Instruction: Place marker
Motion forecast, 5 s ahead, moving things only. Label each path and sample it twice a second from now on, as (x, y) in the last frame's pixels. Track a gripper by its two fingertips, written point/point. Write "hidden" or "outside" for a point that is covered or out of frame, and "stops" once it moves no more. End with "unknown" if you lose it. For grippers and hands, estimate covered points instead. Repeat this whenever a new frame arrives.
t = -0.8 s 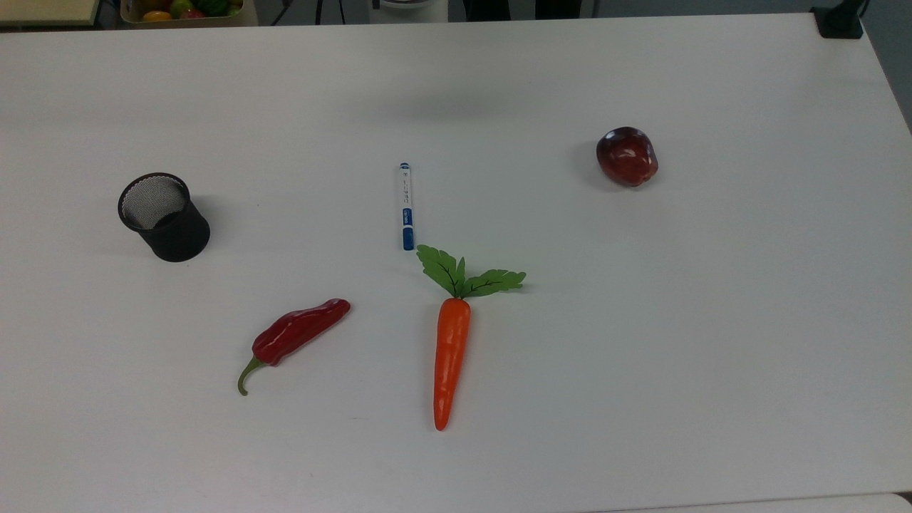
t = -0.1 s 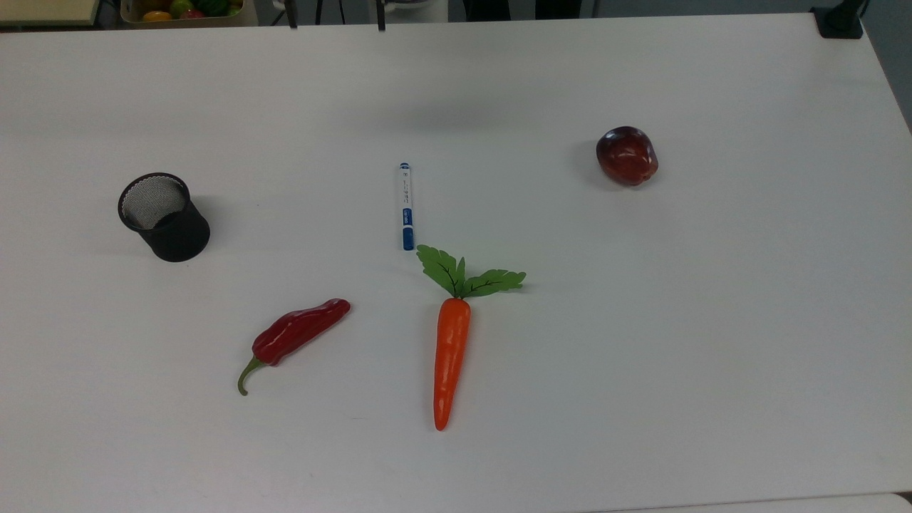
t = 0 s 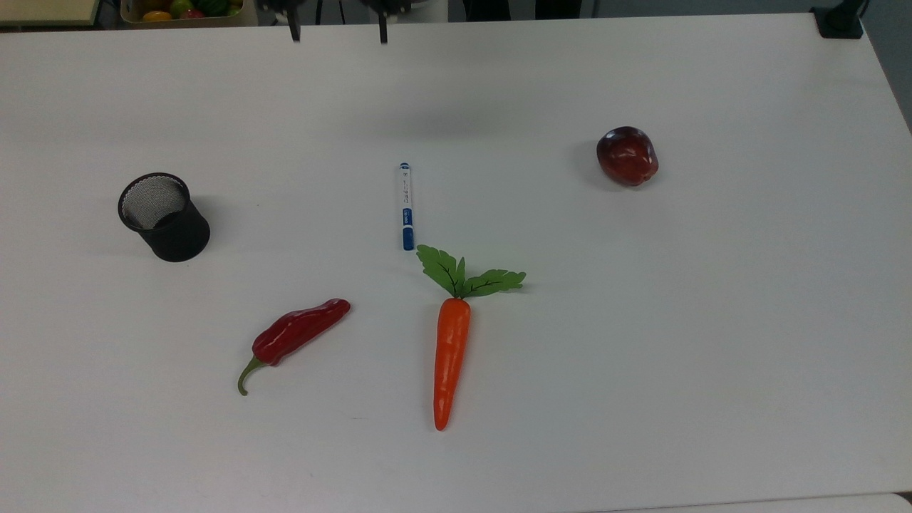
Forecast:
blue and white marker: (406, 207) (406, 207) (406, 207) (406, 207) (407, 206) (415, 201) (431, 170) (377, 144) (245, 157) (160, 186) (123, 215)
gripper: (299, 37)/(377, 37) (342, 128)/(412, 124) (371, 181)/(434, 180) (381, 218)/(435, 217) (401, 234)/(427, 233) (410, 233)/(421, 233) (426, 197)/(438, 197) (387, 165)/(400, 166) (225, 173)/(238, 178) (107, 208)/(119, 215) (98, 234)/(109, 240)

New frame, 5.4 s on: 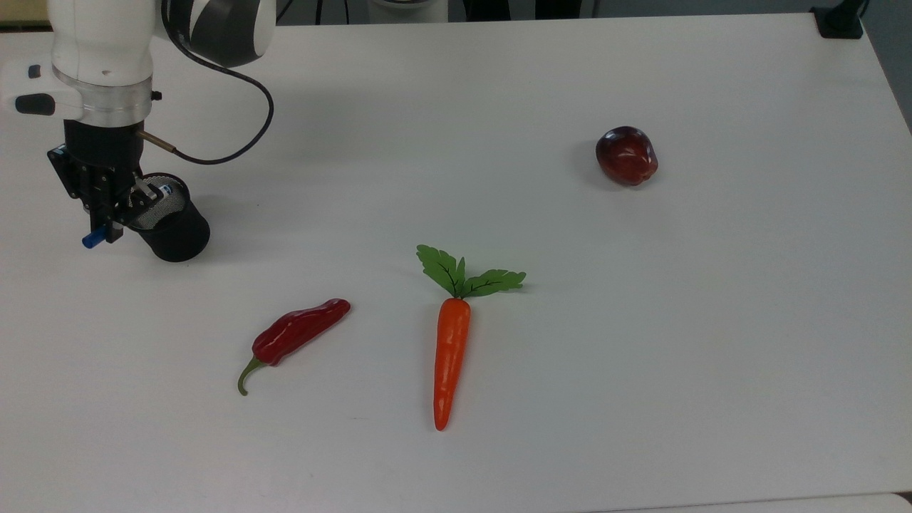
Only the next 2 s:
blue and white marker: (127, 215) (151, 217) stops
gripper: (103, 235)/(115, 241) (85, 221)/(133, 246) (119, 231)/(186, 259) (242, 185)/(318, 204) (319, 52)/(399, 59)

